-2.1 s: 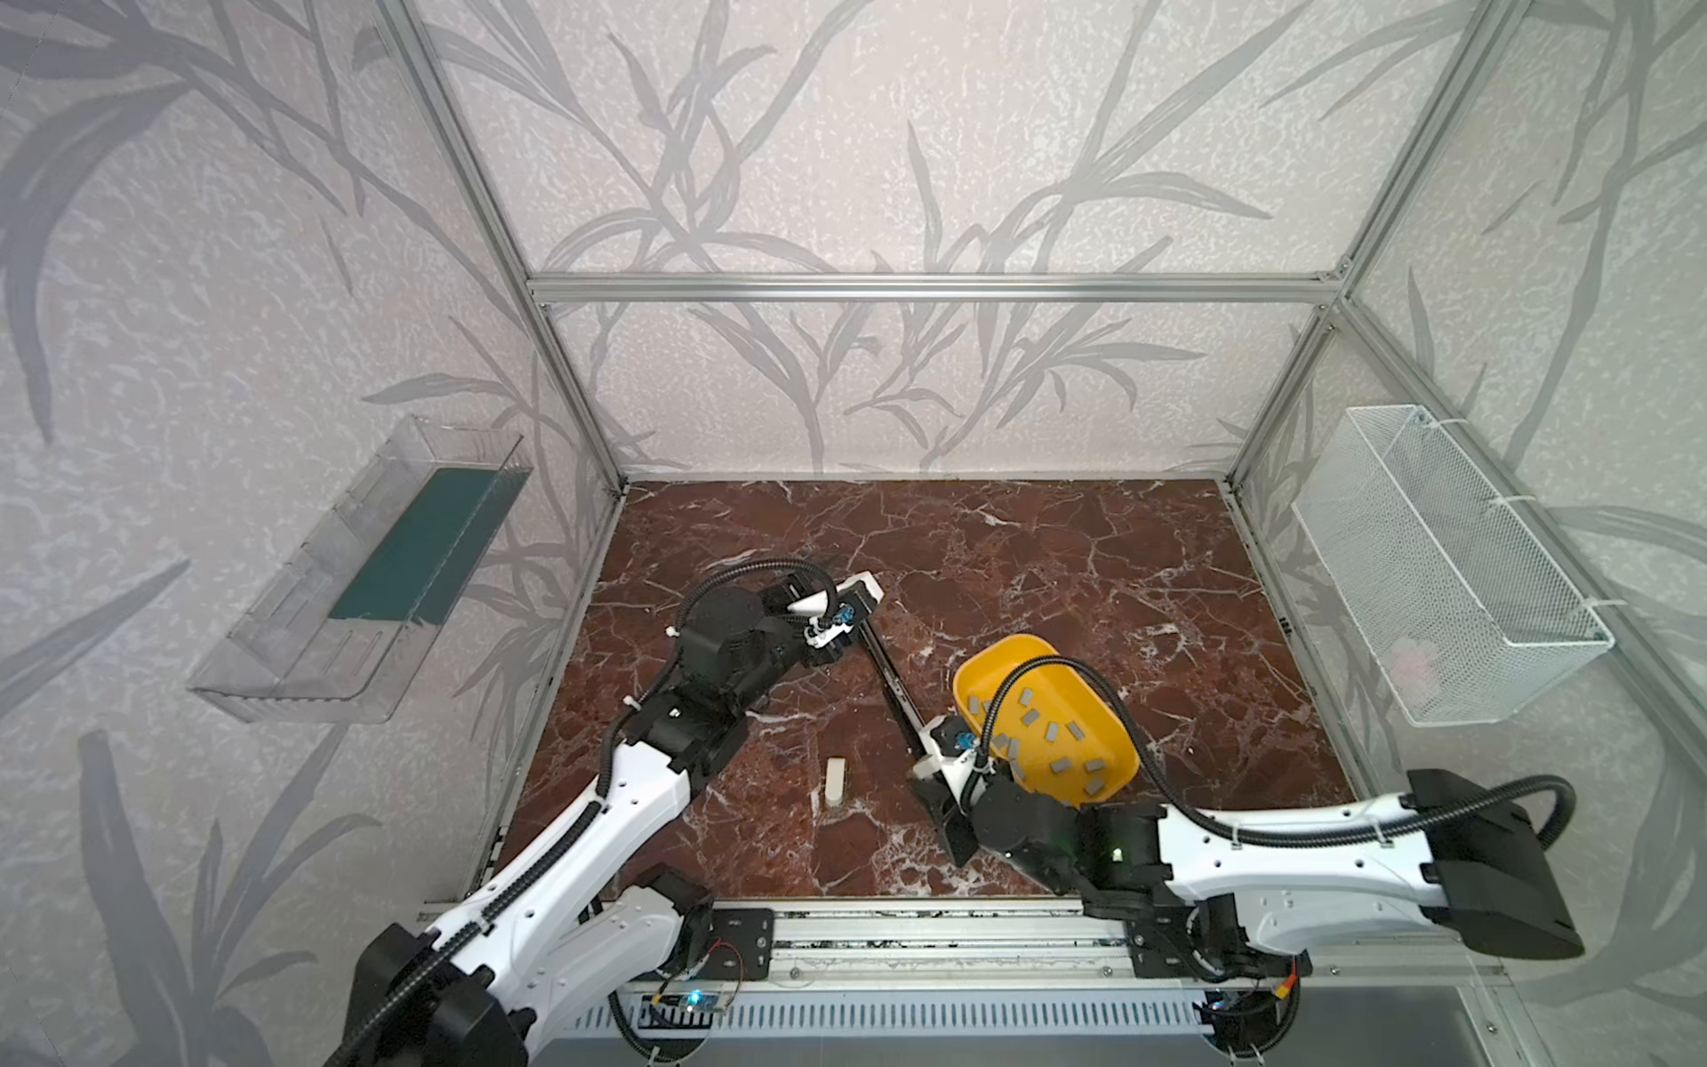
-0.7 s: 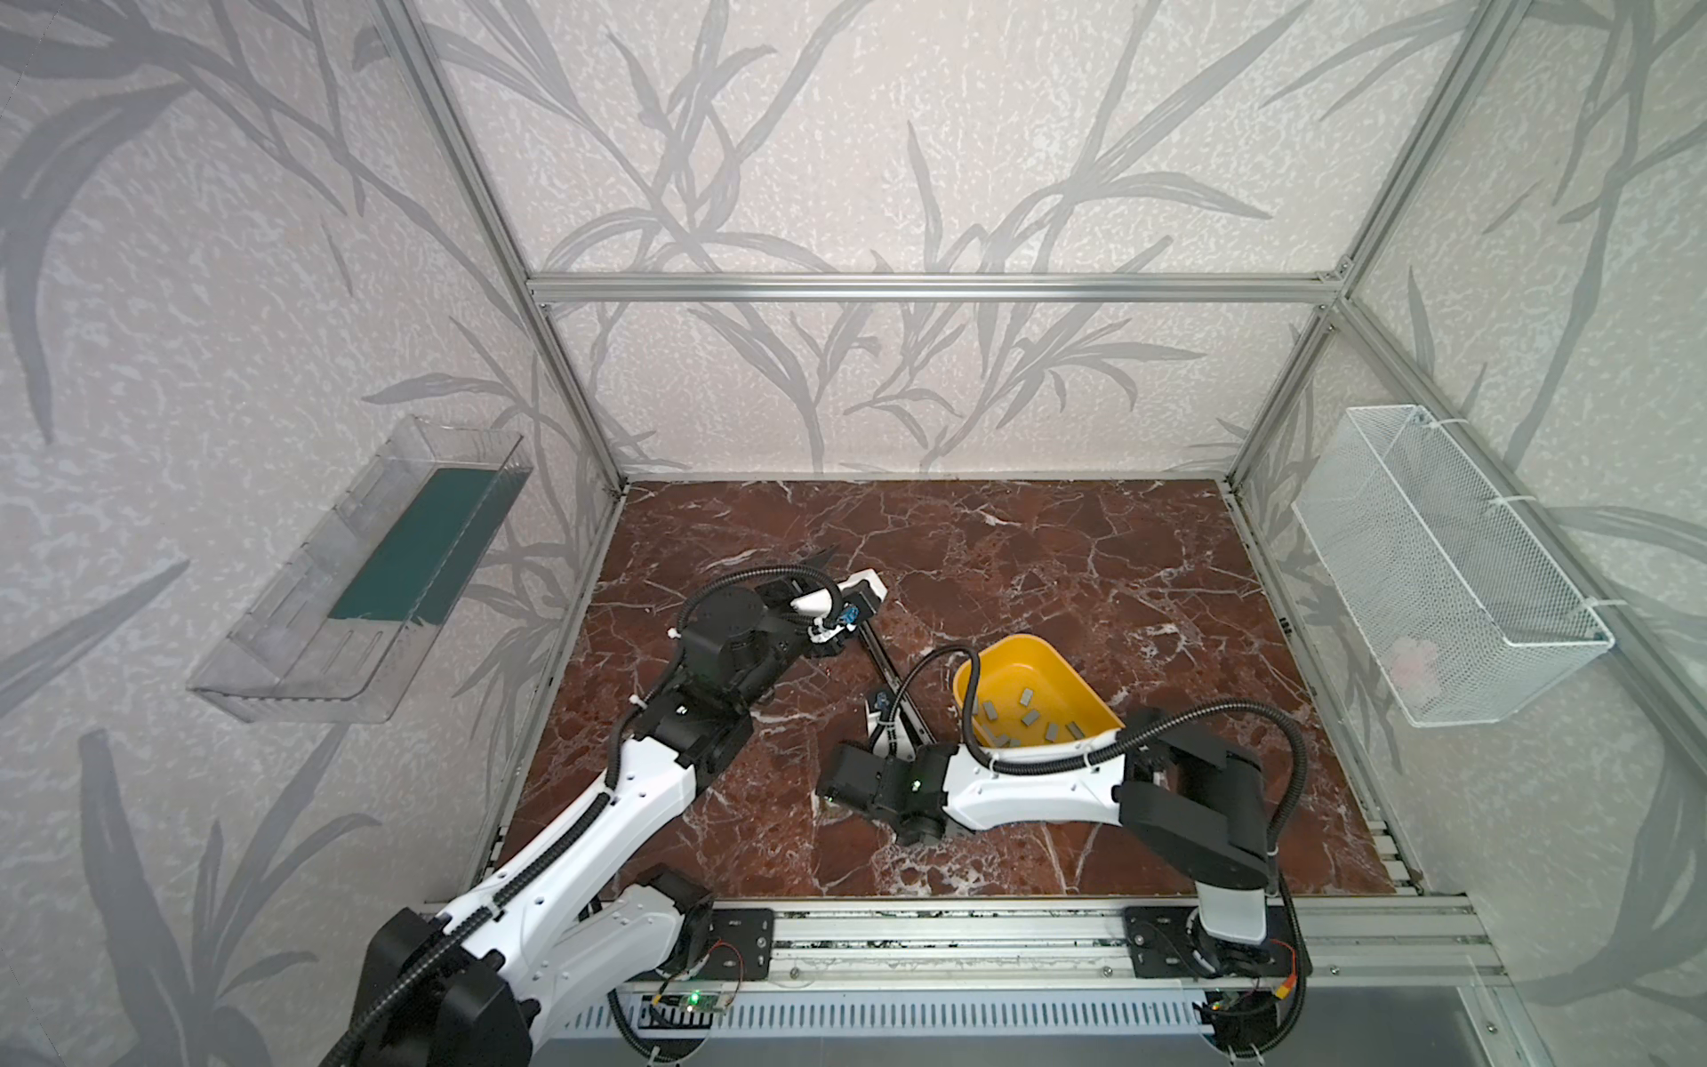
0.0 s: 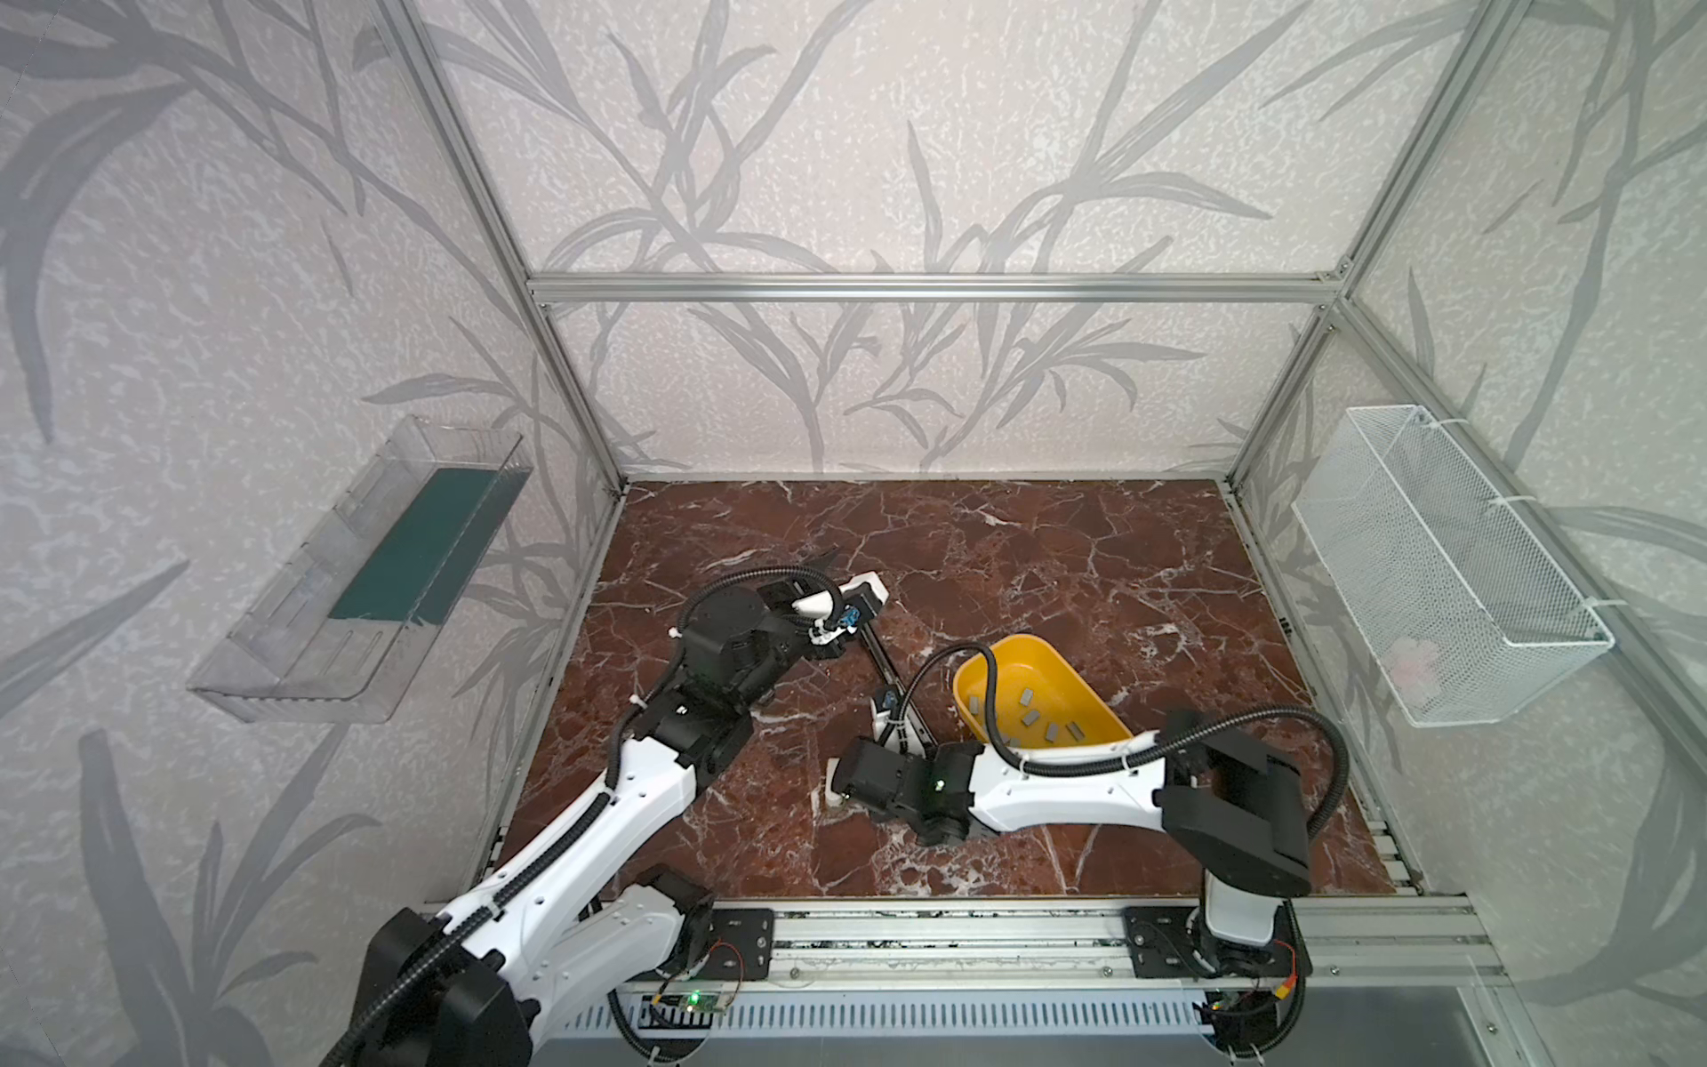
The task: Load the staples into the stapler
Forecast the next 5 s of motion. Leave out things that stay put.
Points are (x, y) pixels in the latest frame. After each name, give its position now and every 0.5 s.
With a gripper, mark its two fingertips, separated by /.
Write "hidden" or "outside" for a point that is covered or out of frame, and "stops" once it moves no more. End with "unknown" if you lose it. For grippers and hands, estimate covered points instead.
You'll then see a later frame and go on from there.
robot's left gripper: (850, 555)/(873, 593) (848, 556)/(872, 595) (859, 590)/(869, 632) (825, 697)/(806, 734) (833, 758)/(802, 782) (846, 768)/(816, 786) (867, 775)/(840, 790) stops
robot's right gripper: (872, 772)/(906, 762) (939, 747)/(971, 739) (1038, 631)/(1074, 627) (1042, 652)/(1080, 647) (1034, 658)/(1071, 652) (1027, 656)/(1064, 650) stops

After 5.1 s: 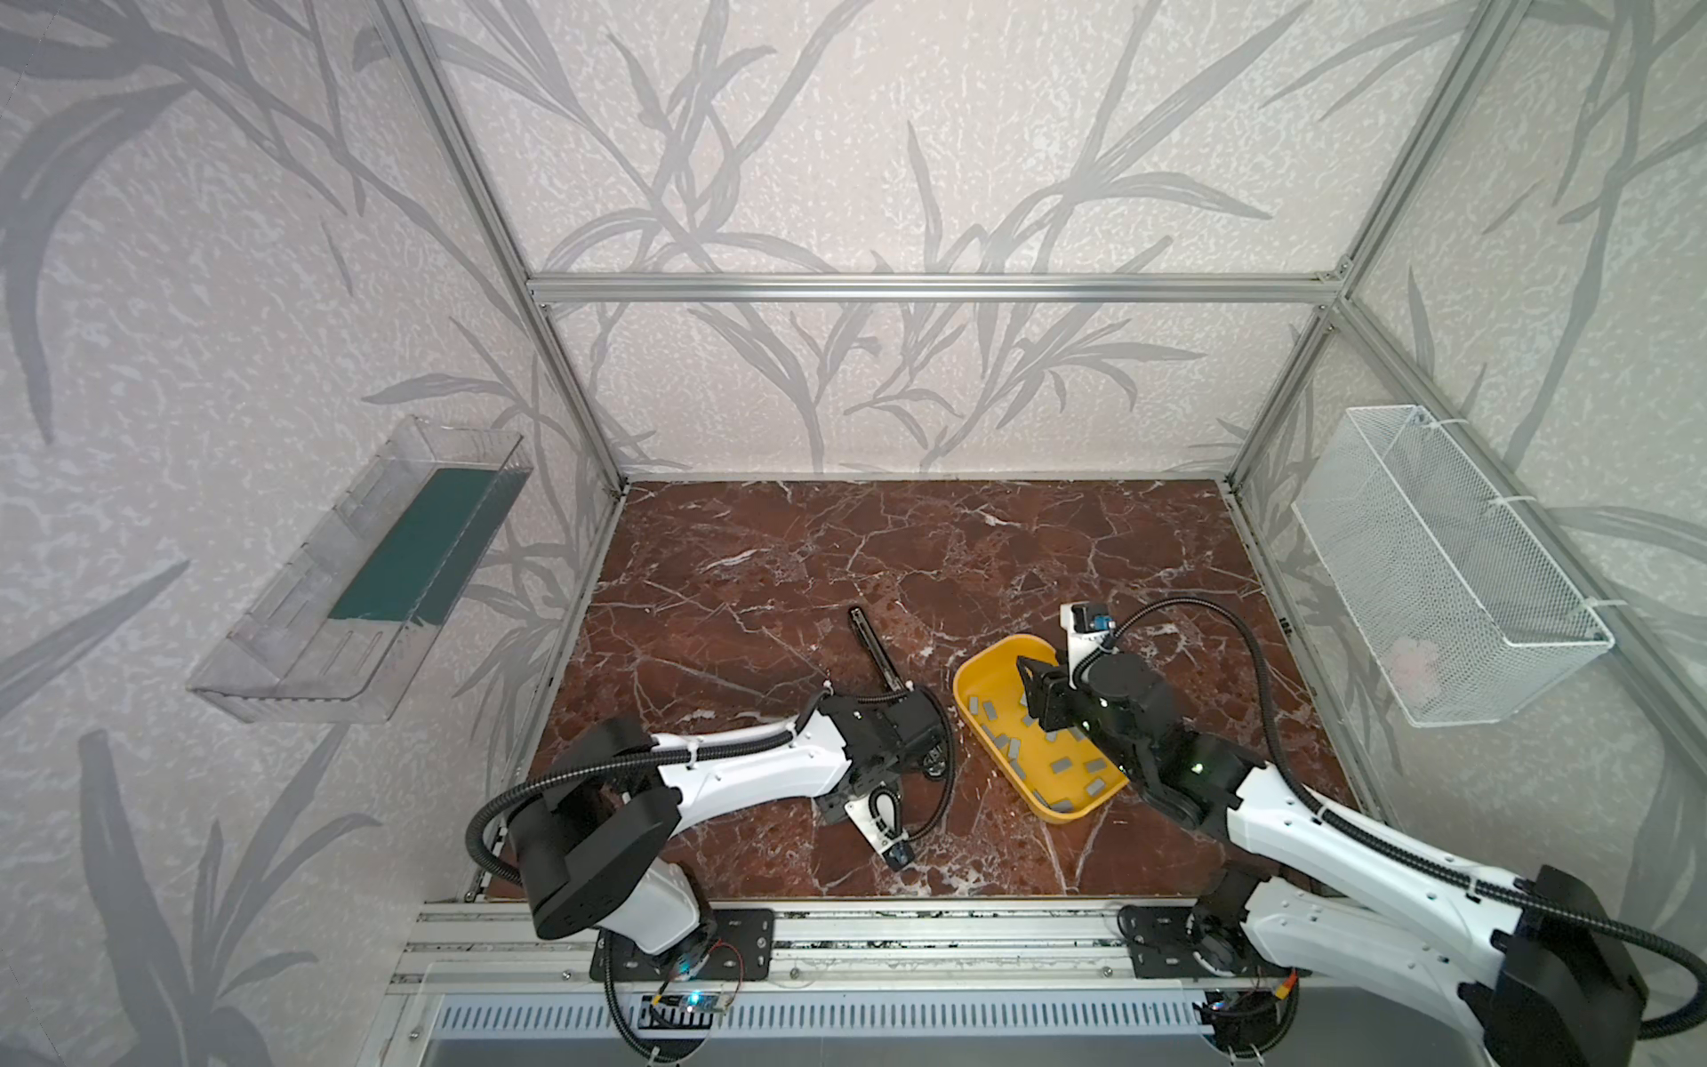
small beige stapler: hidden hidden hidden hidden hidden hidden hidden (1006, 691) (987, 674) (957, 651) (953, 687)
robot's left gripper: (864, 776)/(842, 790) (857, 781)/(847, 787) (869, 722)/(861, 733) (947, 627)/(946, 640) (970, 639)/(970, 653) (982, 673)/(980, 687) (980, 678)/(979, 692) (980, 677)/(978, 691) (974, 669)/(973, 684) (948, 645)/(949, 660) (946, 690)/(943, 706)
robot's right gripper: (1019, 659)/(1056, 653) (1019, 659)/(1056, 653) (1017, 661)/(1054, 655) (1023, 653)/(1061, 647) (1001, 666)/(1029, 656) (988, 669)/(1010, 658) (992, 666)/(1007, 660) (995, 666)/(1008, 662) (995, 674)/(1019, 667) (992, 692)/(1031, 649) (956, 743)/(980, 679)

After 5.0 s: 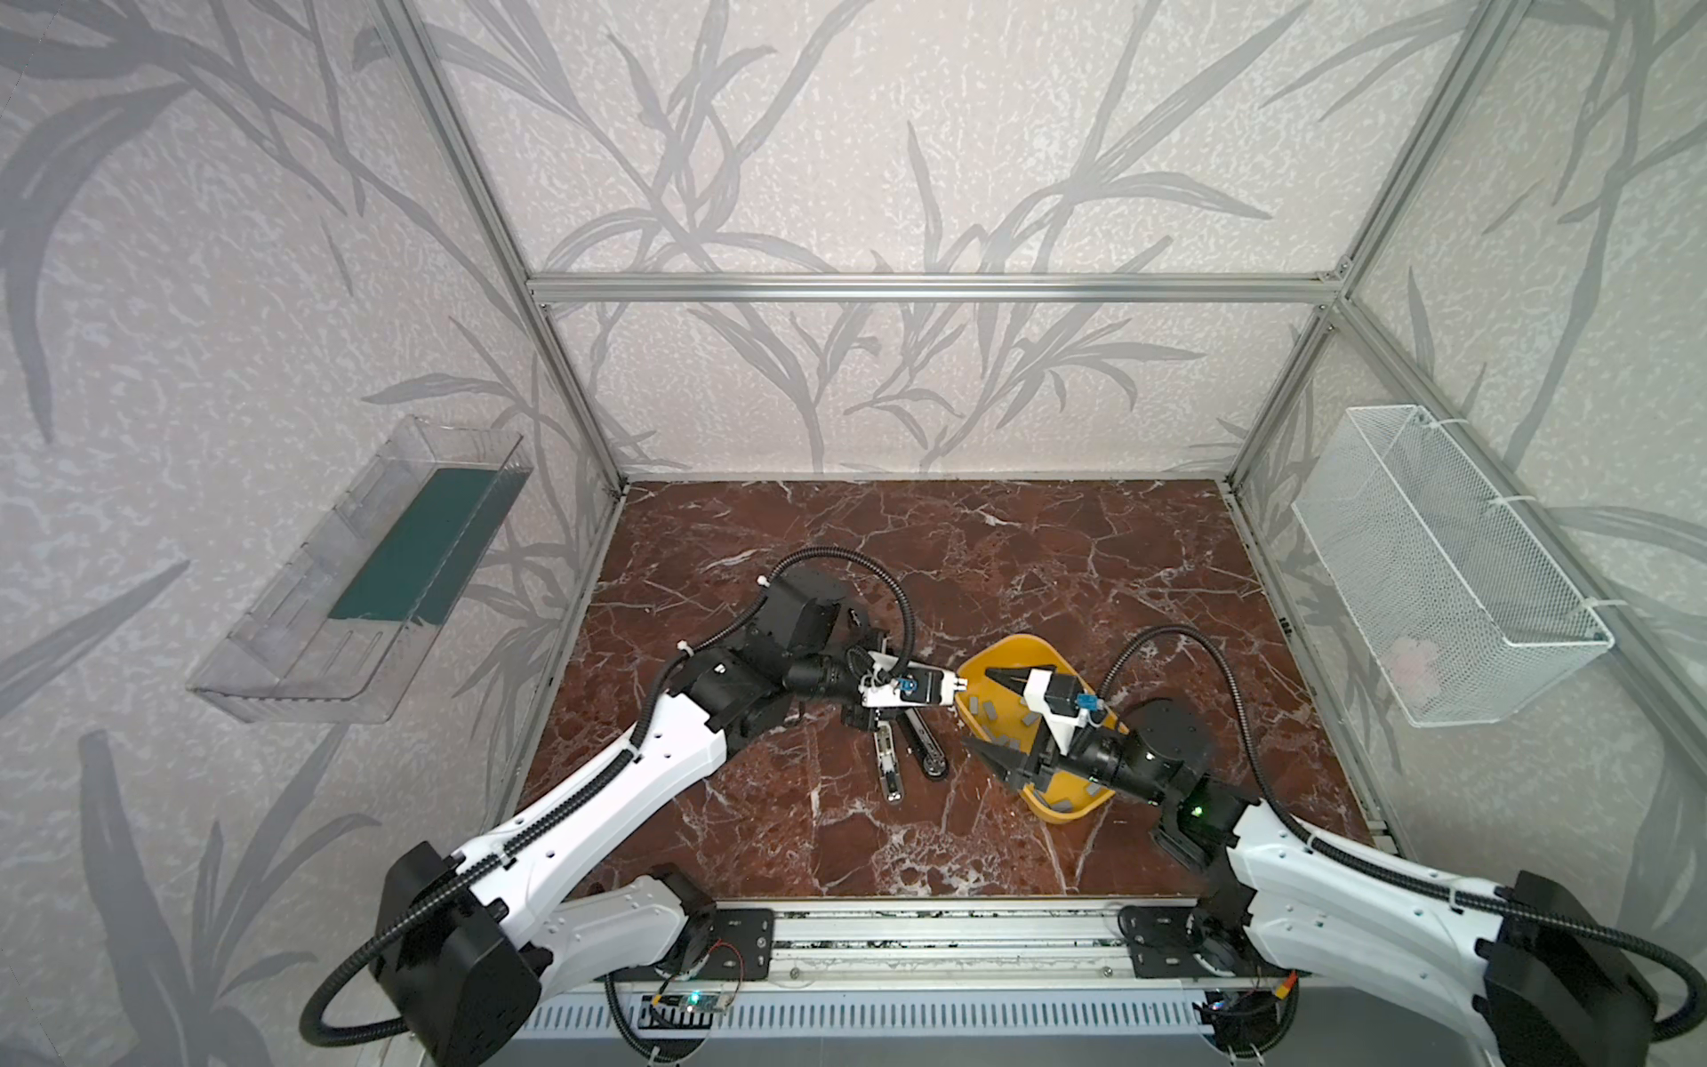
small beige stapler: (952, 686) (960, 712) (960, 719) (960, 720) (956, 710) (955, 689) hidden hidden (840, 766) stops
robot's left gripper: (945, 686)/(943, 702) (955, 726)/(950, 741) (958, 734)/(953, 750) (962, 739)/(957, 755) (956, 723)/(951, 749) (878, 566)/(896, 599) (787, 508)/(821, 529) (724, 494)/(766, 508) (717, 489)/(759, 502) (724, 488)/(766, 502) (731, 487)/(771, 502)
robot's right gripper: (959, 739)/(983, 676) (935, 761)/(953, 702) (935, 748)/(947, 710) (934, 744)/(945, 708) (934, 741)/(942, 718) (937, 718)/(949, 698) (869, 725)/(885, 710) (838, 764)/(858, 754) (830, 770)/(850, 763) (829, 772)/(848, 766) (820, 773)/(863, 758)

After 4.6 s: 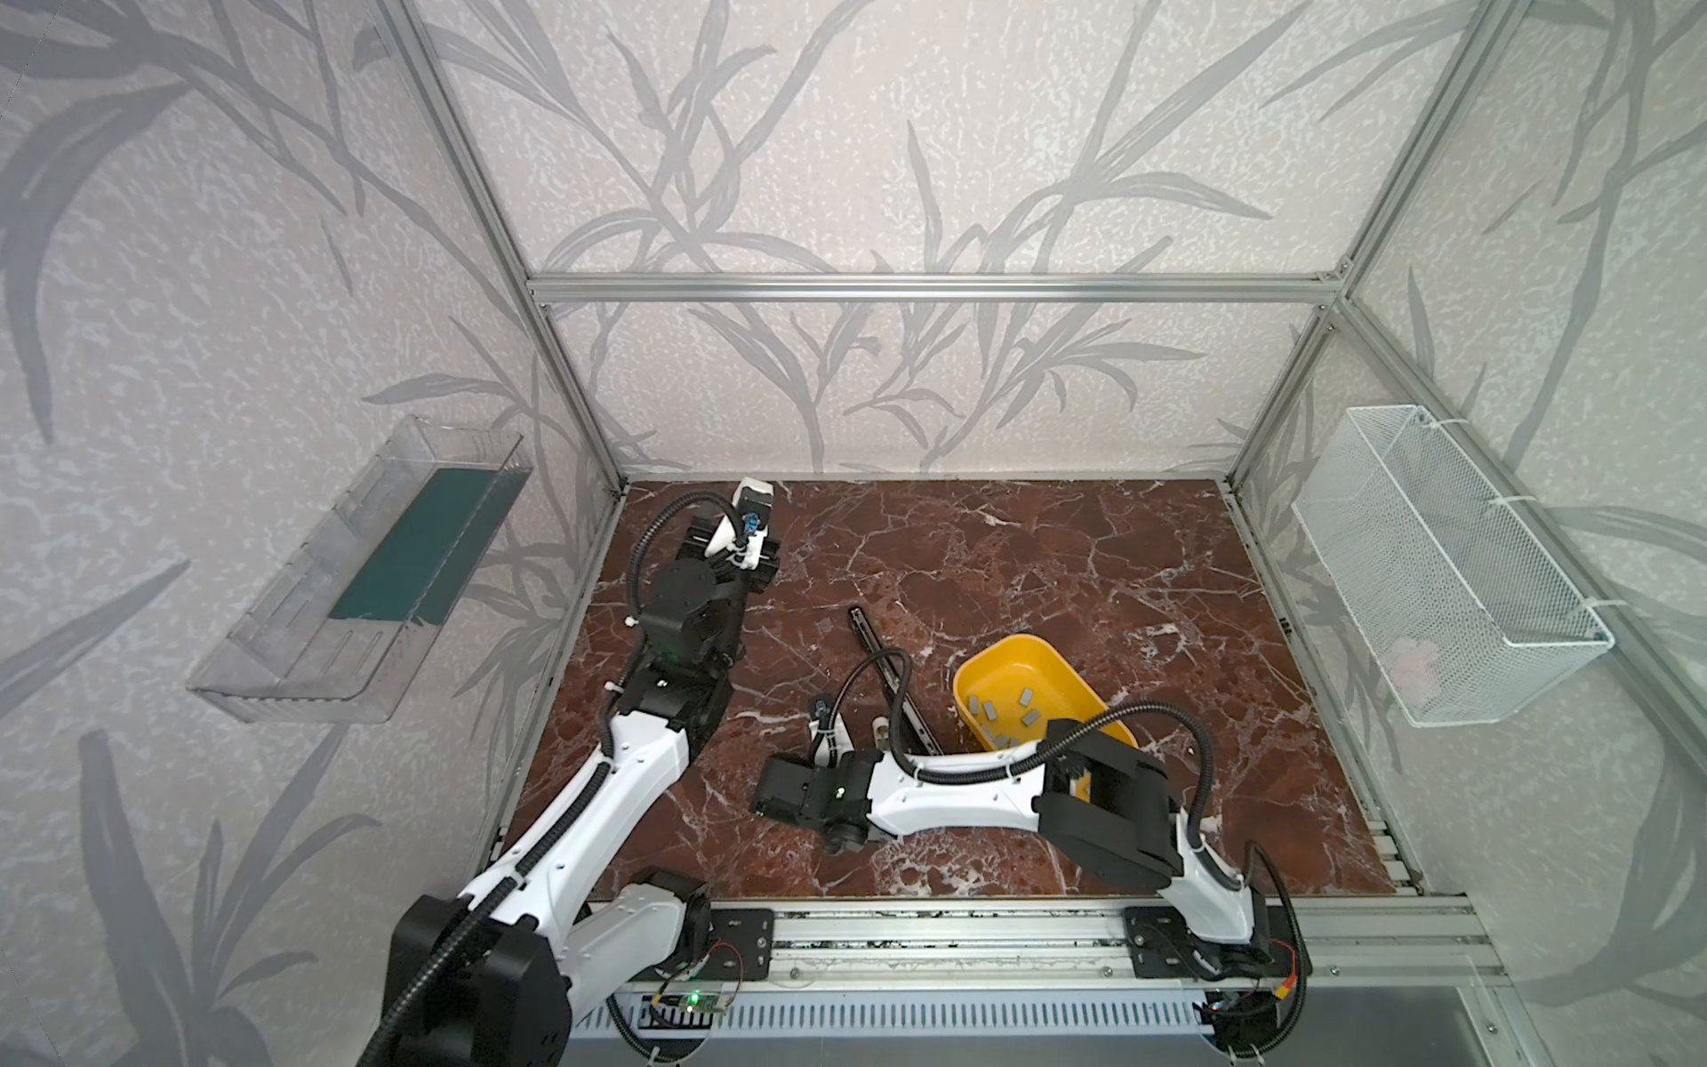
robot's left gripper: (726, 488)/(767, 502) (731, 487)/(771, 502) (698, 471)/(755, 481) (692, 599)/(736, 594) (704, 648)/(751, 650) (707, 672)/(754, 679) stops
robot's right gripper: (830, 770)/(851, 764) (814, 771)/(858, 755) (889, 699)/(921, 682) (1029, 662)/(1055, 657) (1010, 677)/(1032, 675) (1016, 680)/(1036, 681) (1014, 687)/(1032, 688) (1025, 686)/(1044, 688) (1013, 695)/(1037, 698) (1004, 685)/(1022, 687) (1006, 685)/(1018, 685)

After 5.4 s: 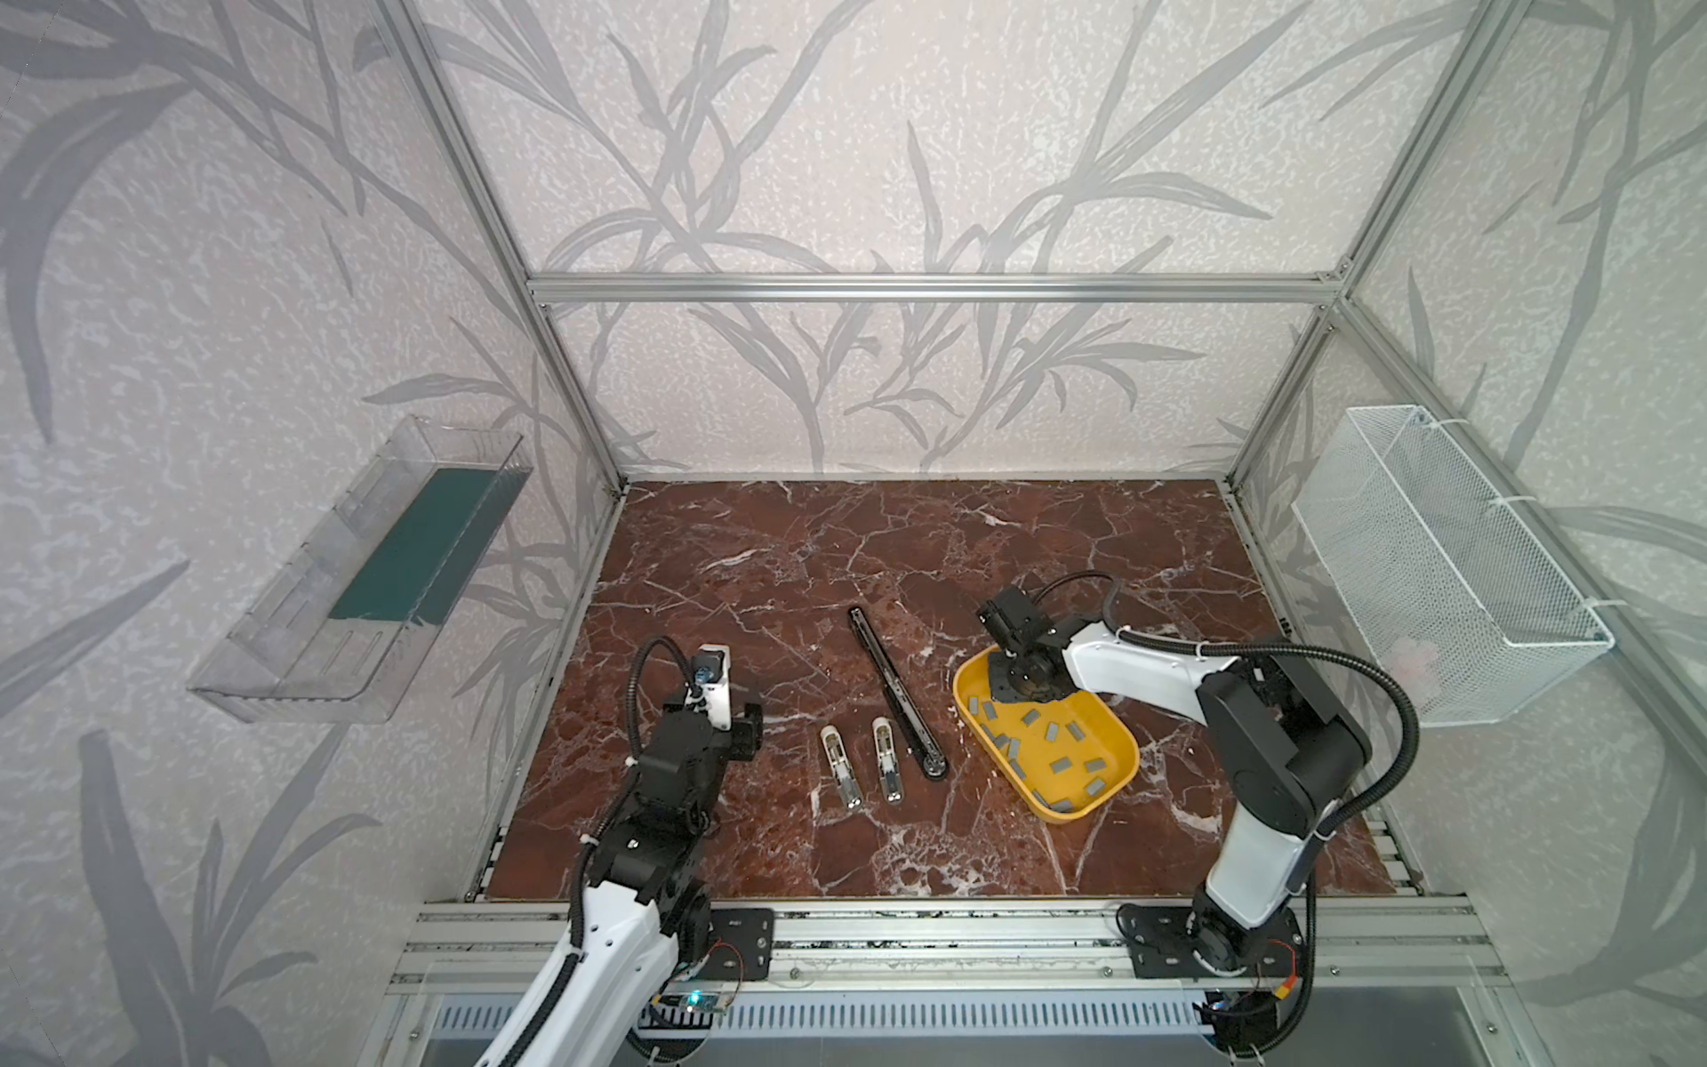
robot's left gripper: (708, 671)/(756, 678) (708, 671)/(756, 678) (708, 671)/(756, 678) (688, 655)/(744, 647) (718, 540)/(789, 531) (731, 532)/(776, 513) (769, 499)/(808, 489) (774, 505)/(817, 499) stops
robot's right gripper: (1005, 686)/(1021, 686) (1006, 688)/(1020, 687) (1008, 688)/(1017, 687) (1015, 695)/(1023, 694) (1004, 674)/(1012, 672) (927, 714)/(934, 710) (914, 728)/(922, 723) (913, 736)/(920, 731) (912, 727)/(919, 722) (914, 728)/(921, 723) (922, 710)/(929, 706)

